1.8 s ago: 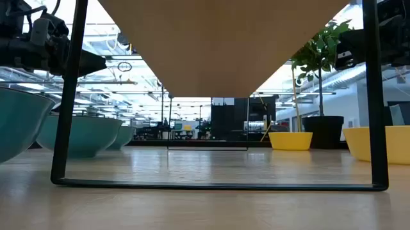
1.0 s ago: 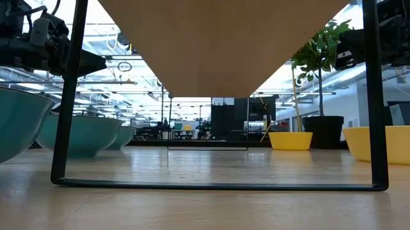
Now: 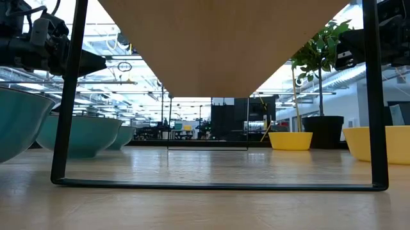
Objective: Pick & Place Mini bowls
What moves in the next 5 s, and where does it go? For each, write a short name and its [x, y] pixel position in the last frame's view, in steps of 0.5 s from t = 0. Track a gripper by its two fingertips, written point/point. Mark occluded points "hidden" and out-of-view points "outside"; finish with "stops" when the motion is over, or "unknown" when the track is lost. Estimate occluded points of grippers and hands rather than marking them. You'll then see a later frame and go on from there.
robot's right gripper: [329, 38]/[328, 39] [329, 38]/[328, 39] [329, 38]/[328, 39] [329, 38]/[328, 39] [329, 38]/[328, 39] [329, 38]/[328, 39] [329, 37]/[328, 38] [335, 4]/[334, 5] [293, 32]/[294, 39] [273, 106]/[280, 107] [281, 132]/[287, 130]

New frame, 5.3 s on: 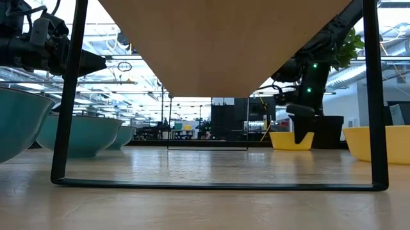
small yellow bowl: [291, 141] [285, 116] [279, 92] [274, 73] hidden hidden hidden hidden hidden hidden hidden
robot's right gripper: [287, 139]/[291, 137] [292, 140]/[293, 140] [280, 119]/[280, 119] [253, 45]/[253, 45] [223, 6]/[223, 6] [198, 40]/[198, 40] [202, 66]/[202, 66] [202, 66]/[203, 67] [206, 31]/[207, 35] outside outside

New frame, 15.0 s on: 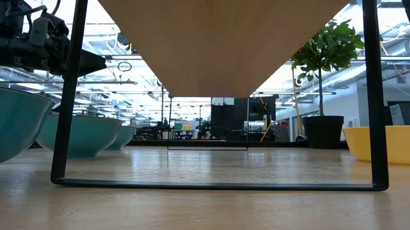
robot's right gripper: outside [214, 1]/[214, 1] [226, 17]/[226, 17] [219, 35]/[219, 35] [220, 45]/[220, 45] [226, 58]/[226, 58] [224, 63]/[224, 63] [224, 63]/[225, 63] [223, 59]/[226, 62] [207, 24]/[209, 29] [213, 74]/[213, 74]

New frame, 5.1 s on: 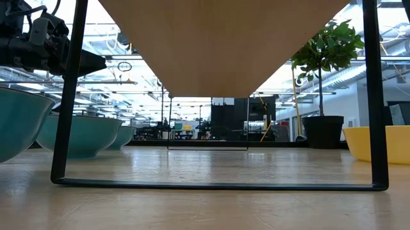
robot's right gripper: [215, 79]/[215, 79] [210, 56]/[210, 56] outside outside [363, 86]/[363, 86] [364, 125]/[364, 125] [350, 122]/[350, 122] [359, 123]/[358, 123] [379, 116]/[373, 119] [361, 118]/[363, 117] [373, 144]/[377, 142]

